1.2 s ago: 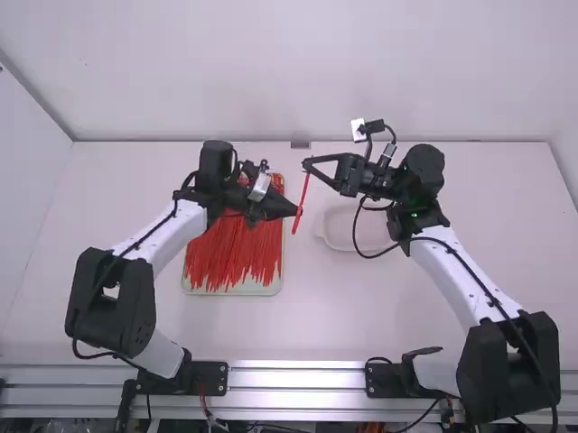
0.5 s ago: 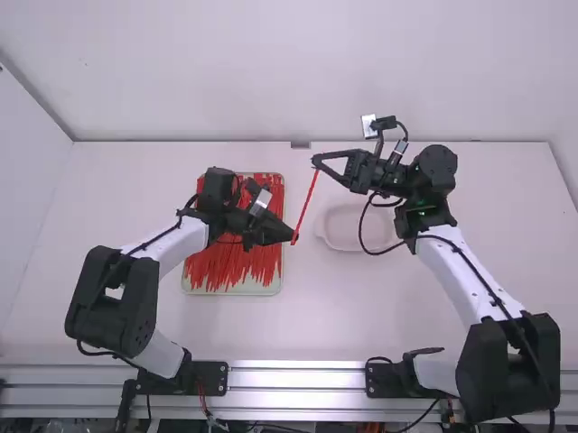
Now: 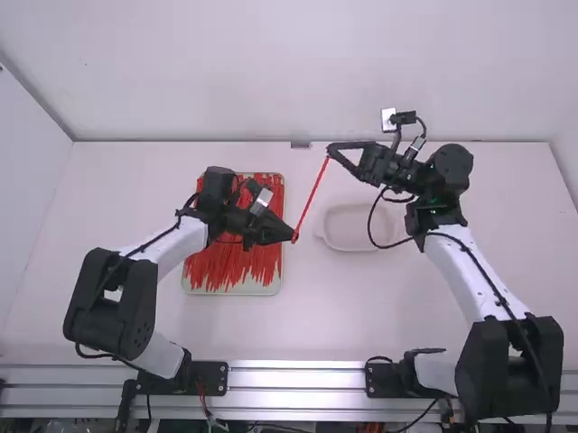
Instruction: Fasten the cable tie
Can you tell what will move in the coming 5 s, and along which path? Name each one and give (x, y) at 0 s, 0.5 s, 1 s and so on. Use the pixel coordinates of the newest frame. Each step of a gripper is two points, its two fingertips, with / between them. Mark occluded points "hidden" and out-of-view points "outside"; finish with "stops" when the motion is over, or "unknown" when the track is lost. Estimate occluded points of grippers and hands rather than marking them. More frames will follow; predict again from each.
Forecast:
red cable tie: (310, 199) (310, 166) (311, 138) (317, 134) (324, 130) (343, 145) (363, 171) (354, 187) (353, 203) (355, 212) (356, 213)
robot's left gripper: (298, 235)/(298, 235) (304, 197)/(304, 197) (303, 181)/(303, 181) (303, 183)/(303, 183) (305, 163)/(303, 196) (296, 179)/(301, 199) (282, 184)/(291, 204) (278, 182)/(288, 201) (272, 180)/(283, 198) (272, 178)/(283, 197) (272, 163)/(278, 184)
robot's right gripper: (331, 148)/(333, 146) (347, 156)/(349, 156) (308, 171)/(311, 167) (301, 166)/(301, 166) (302, 169)/(302, 169) (340, 165)/(340, 165) (357, 191)/(357, 191) (349, 210)/(349, 210) (352, 213)/(355, 214) (345, 212)/(365, 215) (349, 198)/(382, 202)

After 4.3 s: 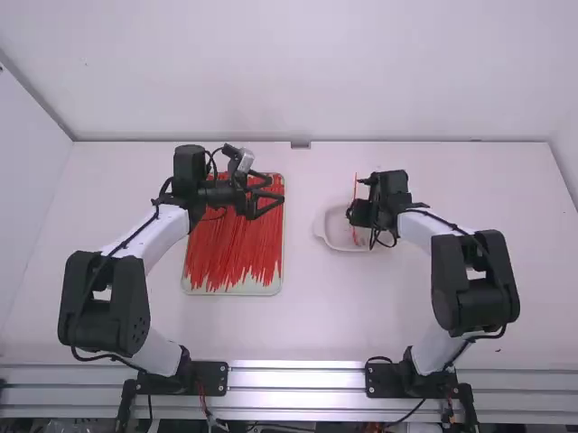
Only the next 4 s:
robot's left gripper: (272, 180)/(283, 199) (272, 169)/(282, 188) (257, 162)/(264, 177) (236, 178)/(253, 180) (246, 191)/(264, 196) (237, 214)/(253, 220) (218, 249)/(226, 251) (203, 277)/(203, 277) (197, 261)/(197, 261)
robot's right gripper: (348, 212)/(362, 214) (344, 203)/(375, 207) (353, 199)/(387, 202) (343, 206)/(378, 207) (365, 202)/(399, 203) (408, 205)/(432, 205) (411, 241)/(419, 241) (411, 255)/(411, 255) (416, 248)/(416, 248)

